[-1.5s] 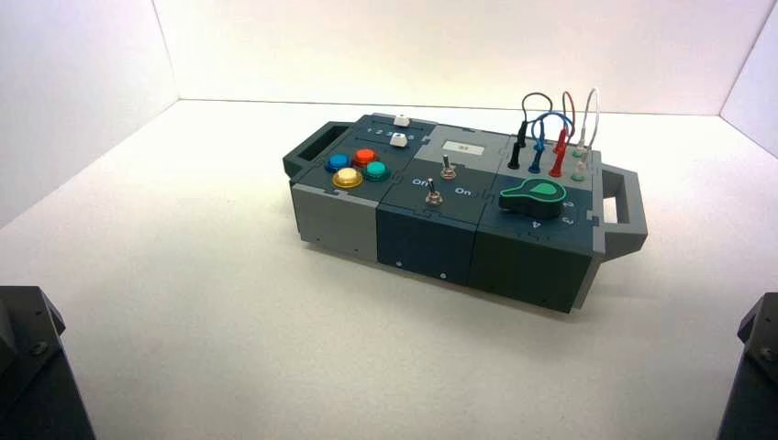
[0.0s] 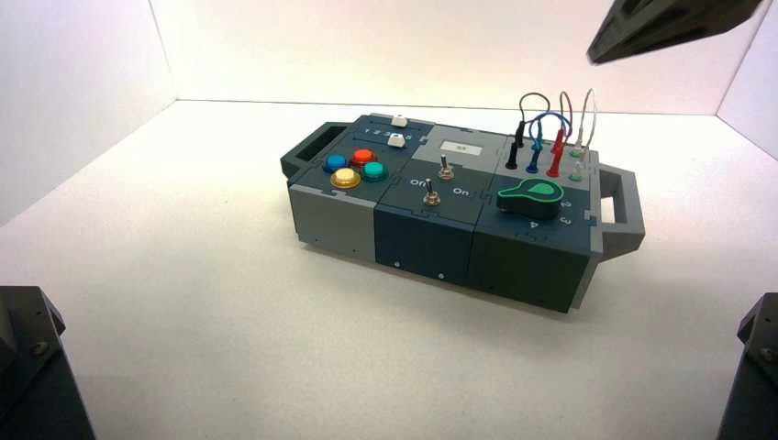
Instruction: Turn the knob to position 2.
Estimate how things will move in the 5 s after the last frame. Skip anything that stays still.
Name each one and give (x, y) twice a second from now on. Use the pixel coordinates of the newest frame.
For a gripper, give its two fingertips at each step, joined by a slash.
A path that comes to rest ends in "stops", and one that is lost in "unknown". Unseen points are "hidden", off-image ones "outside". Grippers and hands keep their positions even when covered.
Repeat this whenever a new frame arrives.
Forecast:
black robot gripper: (587, 55)/(593, 63) (553, 96)/(559, 103) (519, 138)/(524, 143) (497, 161)/(502, 165) (489, 177)/(494, 181) (485, 191)/(489, 195) (486, 197)/(490, 200) (490, 191)/(496, 194) (497, 195)/(502, 199) (503, 205)/(509, 208) (511, 208)/(517, 210)

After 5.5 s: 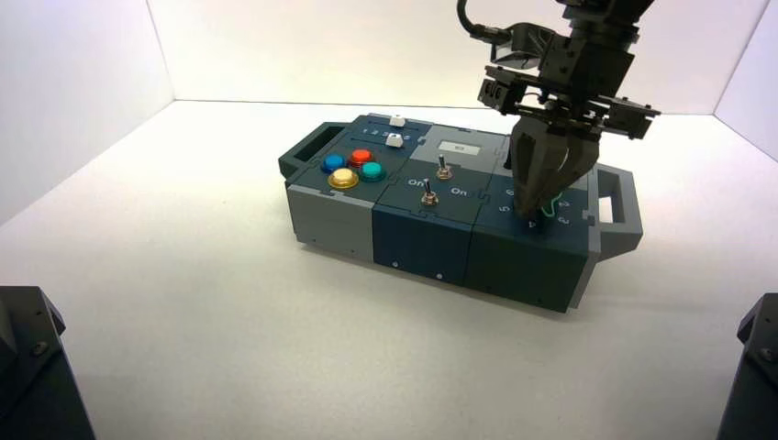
black robot gripper: (517, 214)/(523, 216) (524, 219)/(530, 221) (530, 224)/(536, 226) (537, 224)/(543, 226) (545, 222)/(552, 224) (553, 220)/(561, 222) (558, 217)/(565, 219) (561, 215)/(567, 218) (564, 216)/(570, 218) (568, 216)/(574, 219) (565, 207)/(571, 209)

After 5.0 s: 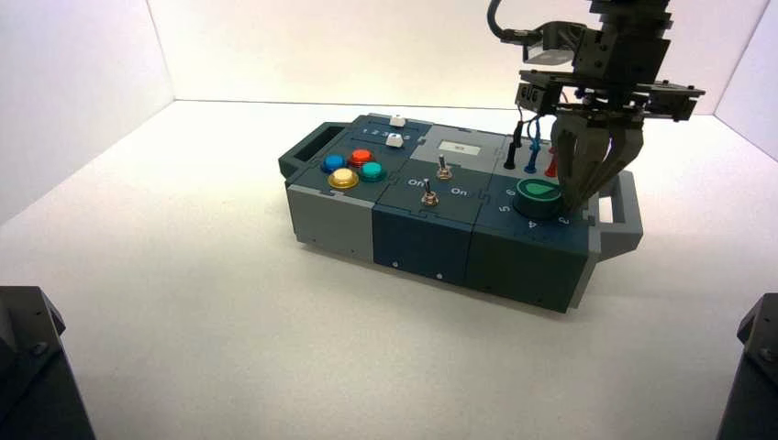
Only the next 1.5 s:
black robot gripper: (565, 207)/(571, 209) (568, 208)/(574, 210) (566, 164)/(572, 166) (565, 129)/(571, 131)

